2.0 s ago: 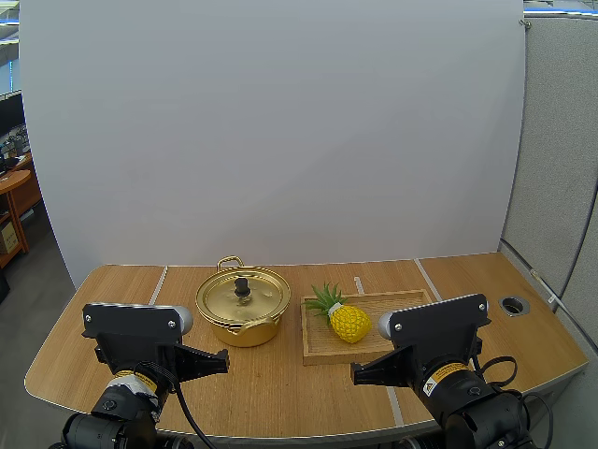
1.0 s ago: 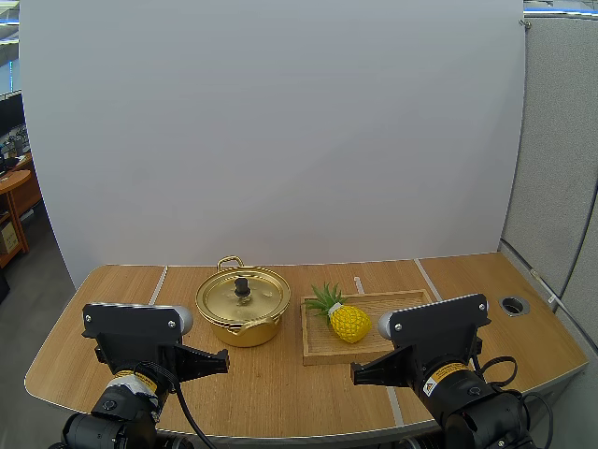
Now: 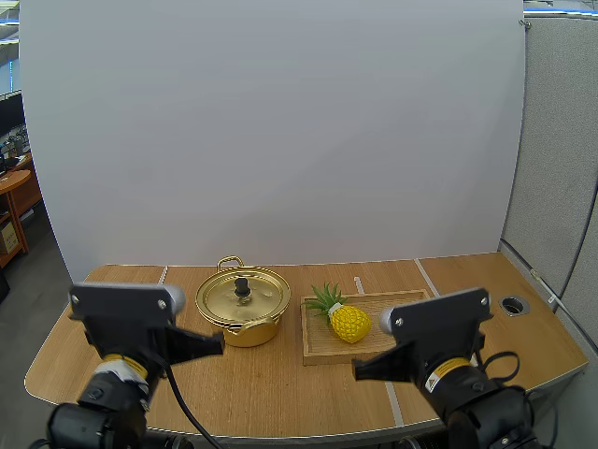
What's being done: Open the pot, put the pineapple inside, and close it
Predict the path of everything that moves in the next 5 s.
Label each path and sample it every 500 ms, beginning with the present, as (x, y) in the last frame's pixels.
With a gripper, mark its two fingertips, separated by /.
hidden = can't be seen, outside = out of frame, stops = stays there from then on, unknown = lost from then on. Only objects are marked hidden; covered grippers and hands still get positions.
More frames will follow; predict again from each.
robot's left gripper: (173, 303)/(173, 303) (144, 220)/(144, 220) (117, 203)/(117, 203) (135, 212)/(135, 212) (190, 220)/(190, 220) (180, 234)/(218, 240) (187, 253)/(230, 269) (209, 245)/(245, 263) (219, 252)/(251, 265) (232, 264)/(261, 277) (233, 265)/(262, 278)
robot's right gripper: (404, 330)/(404, 330) (426, 237)/(426, 237) (458, 241)/(458, 241) (430, 265)/(430, 265) (393, 269)/(393, 269) (372, 273)/(403, 266) (363, 271)/(410, 259) (363, 266)/(409, 254) stops

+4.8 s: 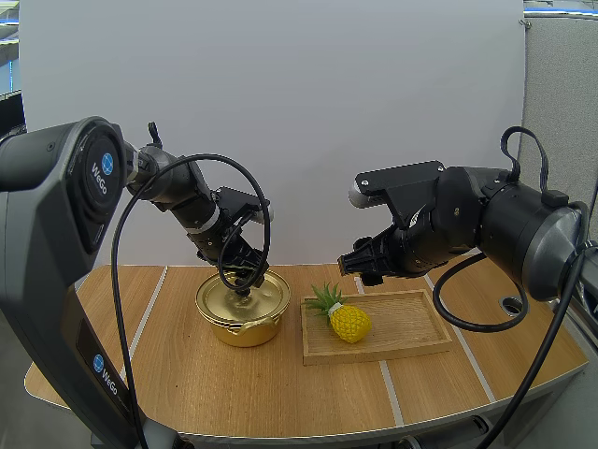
gold pot lid with black knob: (243, 295) (243, 295) (243, 295) (221, 189) (199, 83) hidden hidden hidden hidden hidden hidden
robot's left gripper: (233, 262)/(262, 276) (233, 272)/(262, 285) (241, 277)/(252, 282) (238, 240)/(250, 245) (195, 52)/(212, 59) outside outside stops
robot's right gripper: (362, 264)/(409, 253) (362, 264)/(409, 253) (362, 262)/(409, 251) (362, 262)/(409, 251) (362, 262)/(409, 251) (362, 262)/(409, 250) (359, 293)/(398, 269) (346, 293)/(379, 270) (342, 310)/(372, 287) (341, 318)/(369, 296) (339, 325)/(366, 304)

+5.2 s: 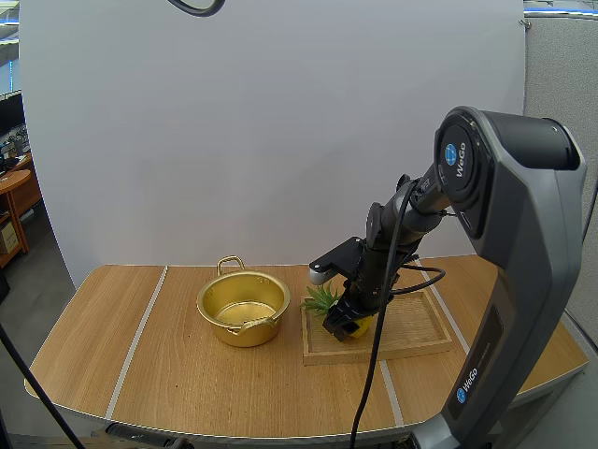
toy pineapple: (340, 313) (340, 313) (320, 266) (290, 274) (260, 283) (236, 292) (239, 301) (242, 308) stops
robot's right gripper: (339, 331)/(365, 310) (340, 332)/(364, 313) (323, 291)/(349, 269) (249, 257)/(277, 234) (240, 283)/(266, 263) (238, 315)/(263, 295) (240, 324)/(265, 305) (241, 325)/(268, 304) (235, 274)/(265, 252) (242, 218)/(279, 193) (277, 242)/(319, 210)

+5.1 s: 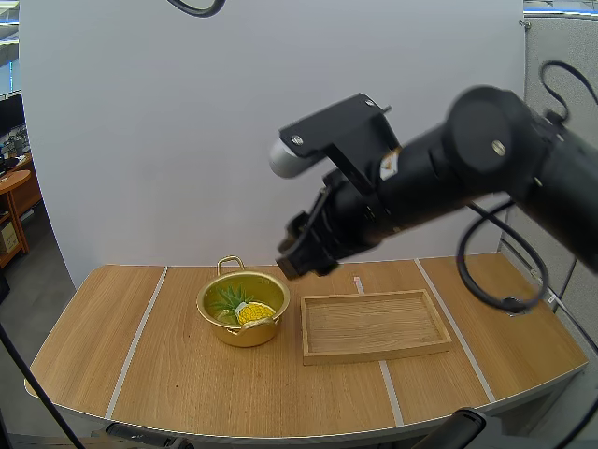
gold pot lid with black knob: hidden hidden hidden hidden (169, 30) (218, 185) (238, 259) (242, 282) (247, 292) (247, 292) (242, 296)
robot's left gripper: outside outside outside outside outside (213, 156)/(228, 163) (232, 222)/(245, 228) (242, 265)/(253, 270) (245, 275)/(255, 280) (242, 277)/(252, 283) (239, 282)/(249, 287)
robot's right gripper: (292, 254)/(325, 227) (335, 295)/(335, 295) (338, 298)/(338, 298) (343, 295)/(343, 295) stops

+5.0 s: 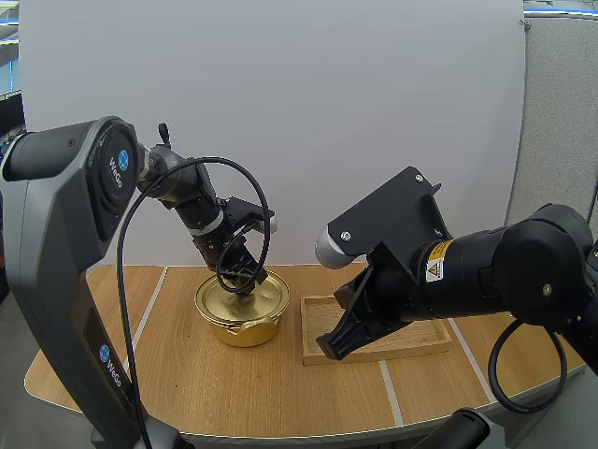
robot's left gripper: (239, 282)/(249, 287) (229, 283)/(254, 298) (216, 235)/(246, 255) (183, 153)/(223, 188) (162, 131)/(162, 132) (110, 85)/(111, 85) (89, 130)/(89, 130) (103, 161)/(103, 161) (158, 225)/(158, 225) (175, 275)/(175, 275) (184, 317)/(184, 317)
robot's right gripper: (345, 293)/(345, 293) (345, 293)/(345, 293) (345, 293)/(345, 293) (345, 293)/(345, 293) (355, 284)/(355, 284) (379, 268)/(379, 268) (398, 236)/(398, 236) (412, 200)/(412, 200) (403, 244)/(403, 244) (395, 302)/(395, 302) (387, 336)/(387, 336)

